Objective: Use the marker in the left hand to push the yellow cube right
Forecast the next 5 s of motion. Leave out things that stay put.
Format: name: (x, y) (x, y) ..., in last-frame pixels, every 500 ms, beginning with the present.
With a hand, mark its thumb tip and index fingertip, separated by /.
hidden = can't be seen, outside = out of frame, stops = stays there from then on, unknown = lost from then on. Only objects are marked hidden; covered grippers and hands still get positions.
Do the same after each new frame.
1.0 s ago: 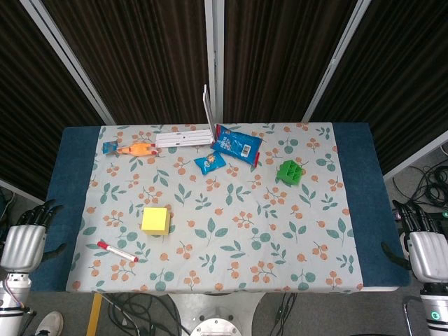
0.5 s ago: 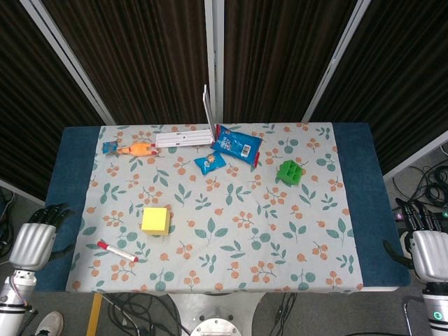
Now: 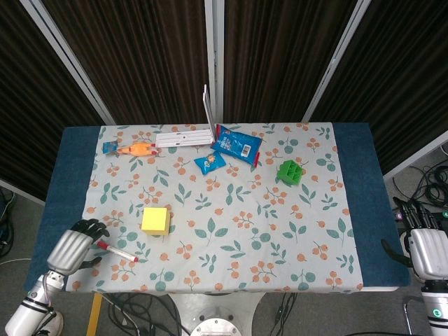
white marker with red cap: (118, 251) (118, 251) (118, 251) (118, 251) (117, 252) (118, 250) (111, 238) (113, 223) (131, 221) (152, 218) (163, 215)
yellow cube: (155, 220) (155, 220) (155, 220) (155, 220) (155, 220) (155, 220) (155, 220) (155, 220) (166, 219) (184, 218) (199, 217)
left robot hand: (101, 258)/(109, 235) (115, 263)/(124, 244) (115, 257)/(121, 242) (114, 254)/(120, 242) (114, 253)/(119, 242) (114, 250)/(118, 240) (108, 238)/(109, 230) (110, 223)/(111, 215) (128, 222)/(130, 213) (148, 219)/(152, 210) (159, 217)/(164, 207)
right robot hand: (382, 239)/(393, 197) (379, 239)/(391, 198) (379, 239)/(391, 198) (379, 239)/(391, 198) (379, 240)/(391, 199) (378, 240)/(390, 199) (380, 239)/(393, 197) (383, 239)/(396, 197) (385, 240)/(400, 198) (388, 241)/(402, 199) (388, 241)/(403, 200)

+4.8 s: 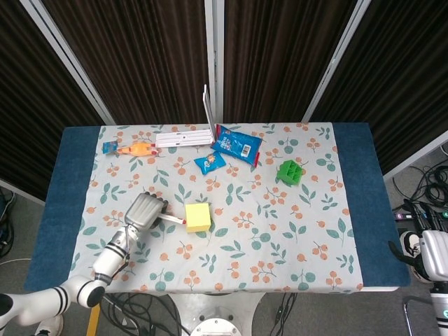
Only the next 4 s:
white marker with red cap: (165, 216) (160, 214) (170, 215) (182, 214) (203, 214) (212, 213) (179, 212) (164, 217) (163, 218)
yellow cube: (198, 217) (200, 216) (206, 216) (215, 216) (235, 218) (248, 221) stops
left robot hand: (162, 218)/(166, 209) (156, 216)/(160, 206) (166, 216)/(170, 207) (178, 217)/(182, 207) (198, 216)/(203, 206) (207, 215)/(213, 205) (174, 214)/(179, 204) (155, 218)/(163, 199) (107, 218)/(106, 185)
right robot hand: (389, 242)/(404, 200) (387, 241)/(402, 200) (389, 242)/(405, 201) (392, 244)/(407, 203) (395, 245)/(411, 204) (397, 245)/(413, 204) (392, 244)/(407, 202) (389, 242)/(404, 200) (389, 242)/(403, 200)

